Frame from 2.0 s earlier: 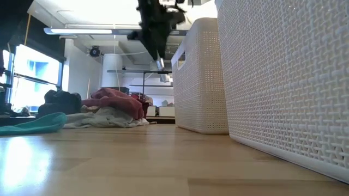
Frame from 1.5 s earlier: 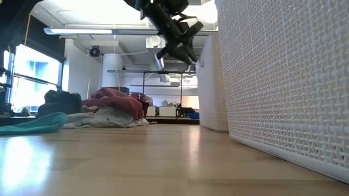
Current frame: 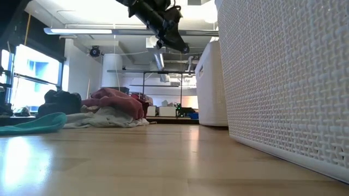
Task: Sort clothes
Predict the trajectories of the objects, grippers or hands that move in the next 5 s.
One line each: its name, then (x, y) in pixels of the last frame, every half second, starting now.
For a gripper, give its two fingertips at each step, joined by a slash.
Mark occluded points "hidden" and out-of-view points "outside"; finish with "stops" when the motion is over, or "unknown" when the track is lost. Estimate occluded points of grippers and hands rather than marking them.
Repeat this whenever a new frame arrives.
robot's left gripper: (183, 49)/(185, 47) (181, 47)/(182, 44) (180, 39)/(181, 36) (179, 40)/(181, 37) (177, 39)/(179, 36) (177, 39)/(178, 37) (177, 39)/(178, 37) (174, 9)/(175, 6) outside (129, 2)/outside (109, 2)/outside
robot's right gripper: (271, 58)/(278, 58) (260, 15)/(267, 21) outside outside (294, 7)/(294, 7) (334, 26)/(334, 26) (268, 10)/(268, 10) outside outside outside outside

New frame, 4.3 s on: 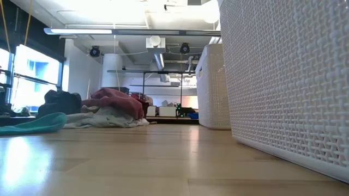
small black garment: (61, 106) (61, 106) (61, 106) (61, 106) (61, 106) (61, 106) (61, 106) (61, 106) (62, 107) (63, 102) (98, 72)
robot's left gripper: outside (114, 3)/outside (109, 5)/(108, 0) outside (96, 4)/outside (72, 42)/(73, 38) (57, 79)/(59, 78) (41, 92)/(46, 94) (55, 98)/(66, 100) (60, 107)/(60, 107) (93, 26)/(93, 26)

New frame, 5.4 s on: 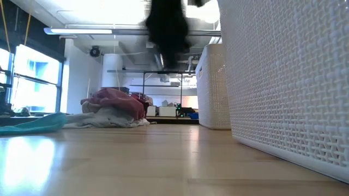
small black garment: (167, 27) (222, 28) (221, 39) hidden hidden hidden hidden hidden hidden hidden hidden
grey garment: (100, 118) (100, 118) (100, 118) (100, 118) (100, 118) (100, 118) (100, 118) (130, 70) (159, 22) (162, 12) (162, 10)
robot's left gripper: outside outside (223, 4)/(223, 3) (198, 31)/(200, 21) (140, 46)/(144, 41) (92, 72)/(97, 70) (73, 116)/(79, 116) (125, 95)/(125, 94) outside outside outside

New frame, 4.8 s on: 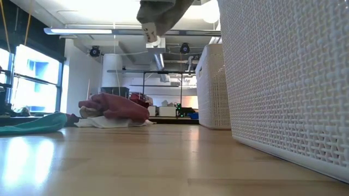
large black garment: (77, 119) (77, 119) (77, 119) (77, 119) (77, 119) (77, 119) (77, 119) (77, 119) (90, 92) (134, 39) (133, 30)
red garment: (116, 107) (116, 107) (116, 107) (116, 107) (116, 107) (116, 107) (116, 107) (116, 107) (124, 109) (152, 114) (151, 114)
robot's left gripper: outside outside outside outside (117, 49)/(119, 44) (52, 110)/(56, 112) (59, 112)/(65, 114) (62, 127)/(65, 129) (85, 70)/(85, 70) outside outside

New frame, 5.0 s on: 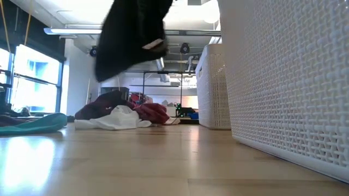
large black garment: (133, 30) (148, 10) (143, 2) hidden hidden hidden hidden hidden hidden hidden hidden
robot's right gripper: outside outside outside outside outside outside outside outside (242, 47)/(242, 47) (247, 60)/(257, 63) (235, 32)/(245, 37)

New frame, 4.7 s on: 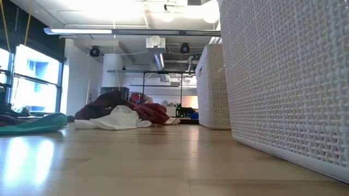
dark maroon garment: (105, 108) (105, 108) (105, 108) (105, 108) (105, 108) (105, 108) (105, 108) (105, 108) (104, 109) (113, 69) (152, 15)
robot's left gripper: outside outside outside outside outside outside (92, 50)/(100, 44) (84, 88)/(91, 88) (96, 110)/(101, 111) (109, 54)/(109, 54) outside
robot's right gripper: (254, 48)/(264, 50) (218, 18)/(226, 26) outside outside outside outside outside outside outside outside outside

